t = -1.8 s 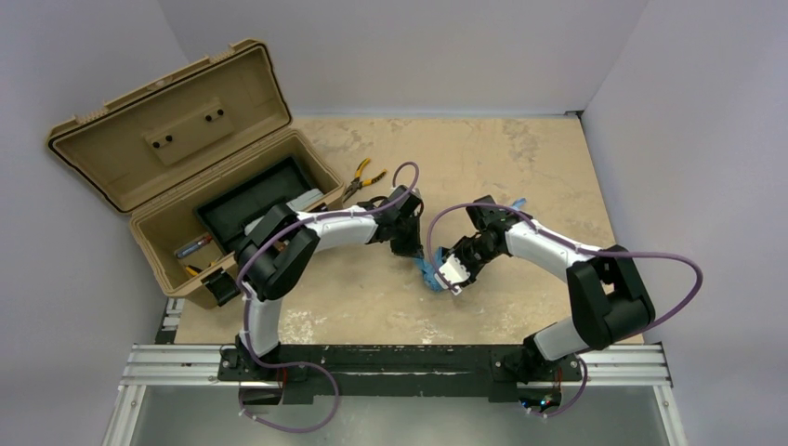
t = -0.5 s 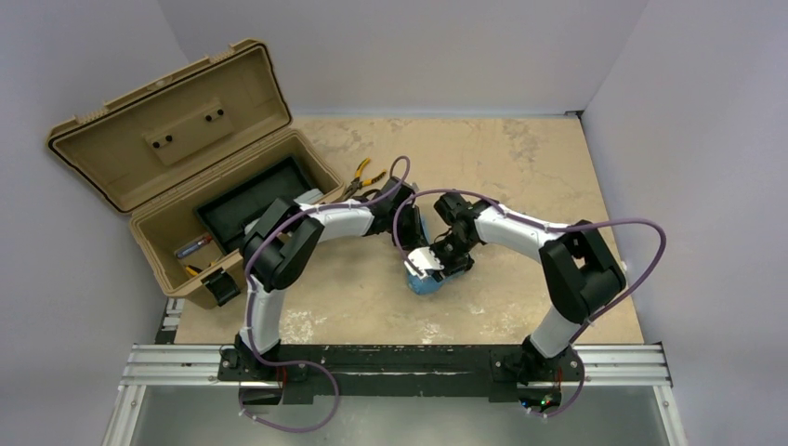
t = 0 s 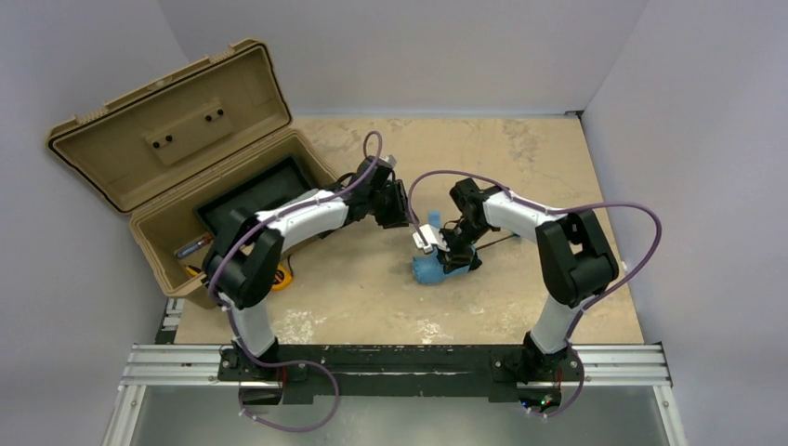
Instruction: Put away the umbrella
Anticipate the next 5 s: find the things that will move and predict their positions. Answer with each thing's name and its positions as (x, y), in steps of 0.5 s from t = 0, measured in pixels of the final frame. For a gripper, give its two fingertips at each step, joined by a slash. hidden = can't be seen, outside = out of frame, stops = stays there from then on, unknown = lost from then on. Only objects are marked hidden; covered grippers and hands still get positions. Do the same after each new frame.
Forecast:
blue folding umbrella: (458, 256) (460, 256) (461, 256) (461, 256) (463, 252) (467, 246) (468, 241) (466, 240) (463, 238) stops
robot's left gripper: (409, 223)/(417, 221) (391, 241)/(408, 253) (417, 248)/(430, 282) (430, 250)/(435, 284) (436, 258)/(438, 265) (438, 252)/(440, 257) (436, 248)/(438, 253) (435, 247)/(437, 250) (435, 251)/(436, 253) (428, 248)/(434, 250) (408, 225)/(417, 233)
robot's right gripper: (448, 272)/(443, 263) (448, 271)/(444, 263) (448, 272)/(444, 264) (448, 272)/(444, 264) (448, 270)/(445, 262) (460, 254)/(455, 239) (481, 221)/(475, 193) (464, 255)/(449, 221) (456, 260)/(442, 230) (449, 252)/(444, 242) (450, 255)/(445, 244)

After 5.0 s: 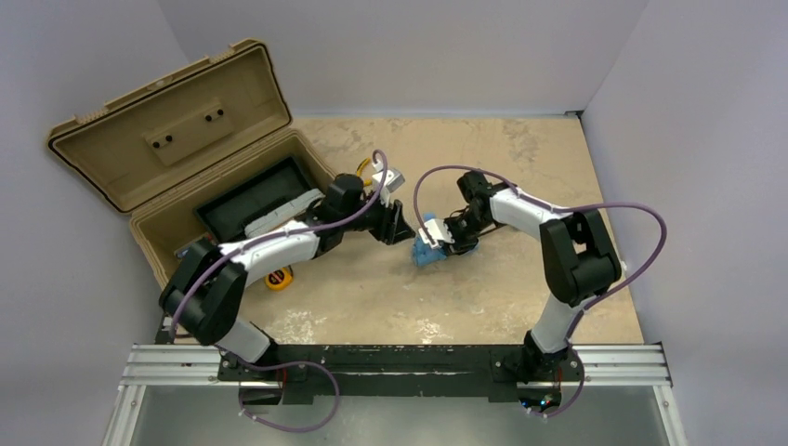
blue folding umbrella: (458, 238) (460, 240) (467, 250) (471, 264) (474, 268) (480, 264) (481, 260) (481, 260) (481, 258) (479, 256) (475, 254)
robot's left gripper: (407, 226)/(415, 234) (401, 250)/(410, 268) (424, 257)/(429, 277) (435, 264)/(437, 285) (439, 268)/(442, 285) (447, 264)/(450, 279) (448, 261)/(450, 275) (448, 259)/(450, 272) stops
robot's right gripper: (450, 255)/(445, 244) (450, 259)/(444, 248) (450, 274)/(443, 264) (453, 286)/(447, 277) (455, 285)/(450, 276) (466, 279)/(457, 259) (483, 245)/(476, 215) (488, 272)/(476, 235) (472, 265)/(462, 231) (474, 278)/(461, 249) (463, 261)/(460, 255)

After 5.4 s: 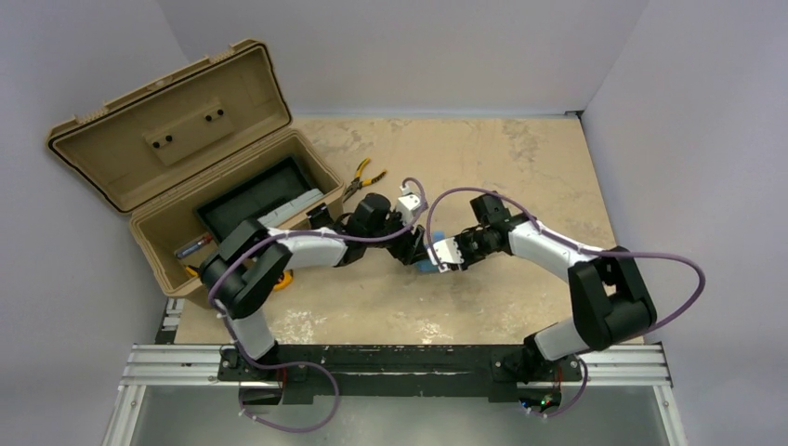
robot's left gripper: (418, 242)/(429, 255) (386, 219)/(408, 241) (418, 251)/(425, 285) (427, 241)/(434, 271) (431, 237)/(437, 264) (434, 249)/(436, 259) (434, 247)/(437, 257) (435, 245)/(439, 252) (436, 248)/(440, 252) (438, 250)/(442, 253) (425, 248)/(434, 255)
robot's right gripper: (454, 259)/(451, 251) (454, 262)/(451, 255) (454, 262)/(451, 256) (454, 262)/(451, 256) (454, 262)/(451, 256) (454, 262)/(450, 254) (469, 252)/(460, 223) (477, 252)/(463, 217) (466, 251)/(452, 219) (457, 242)/(453, 234) (458, 253)/(453, 242)

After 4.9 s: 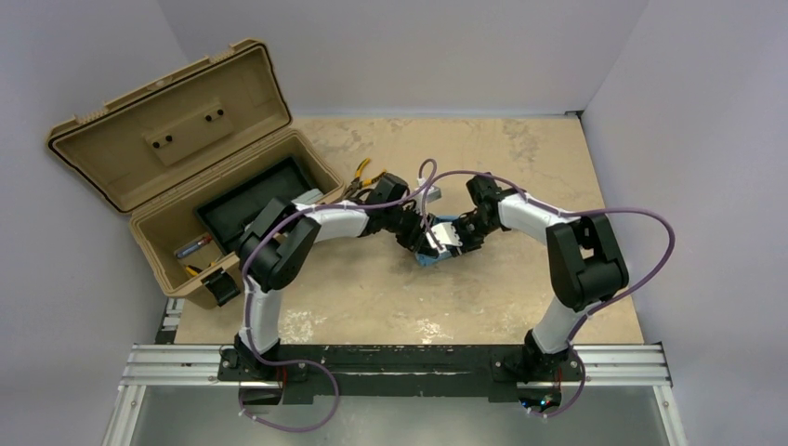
robot's left gripper: (428, 249)/(437, 255) (412, 262)/(421, 276) (420, 254)/(426, 274) (438, 249)/(441, 269) (434, 238)/(440, 264) (433, 234)/(439, 260) (436, 243)/(439, 255) (436, 244)/(439, 255) (439, 243)/(441, 253) (438, 242)/(441, 249) (437, 258)/(440, 260)
robot's right gripper: (457, 251)/(452, 241) (461, 260)/(456, 249) (460, 261)/(455, 251) (459, 261)/(455, 251) (459, 261)/(455, 252) (460, 261)/(455, 252) (459, 261)/(455, 251) (467, 264)/(457, 240) (472, 236)/(462, 202) (471, 258)/(457, 223) (468, 264)/(455, 232)

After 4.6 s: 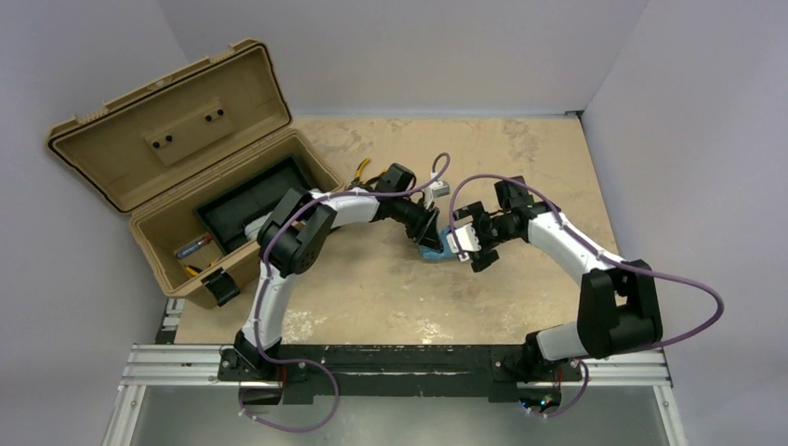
robot's left gripper: (438, 247)/(441, 252) (436, 262)/(440, 263) (434, 266)/(438, 266) (434, 268)/(439, 267) (434, 268)/(438, 268) (427, 245)/(434, 248) (402, 249)/(409, 258) (416, 257)/(424, 262) (427, 266)/(436, 267) (440, 267)/(450, 268) (441, 261)/(448, 262)
robot's right gripper: (468, 255)/(455, 220) (467, 265)/(454, 235) (463, 265)/(452, 247) (461, 271)/(446, 245) (455, 266)/(448, 254) (457, 266)/(451, 252) (457, 267)/(453, 255) (454, 266)/(451, 255) stops

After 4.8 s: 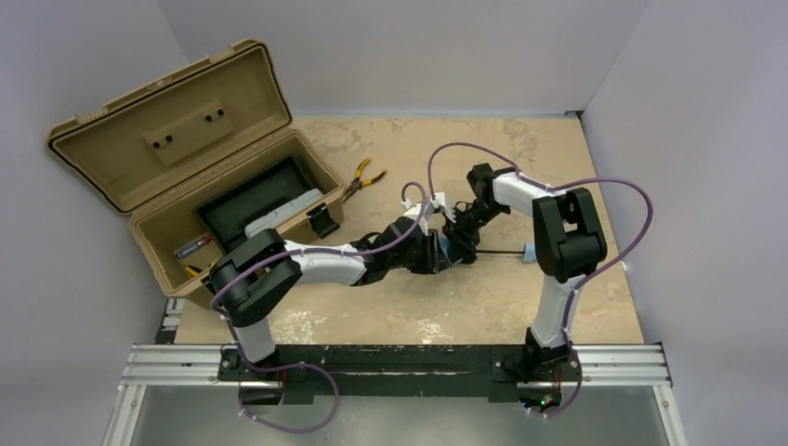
robot's left gripper: (442, 263)/(451, 264) (442, 255)/(446, 255) (443, 254)/(443, 254) (426, 264)/(427, 264) (424, 268)/(425, 268) (424, 265)/(425, 265) (420, 261)/(421, 261) (419, 258)/(425, 259) stops

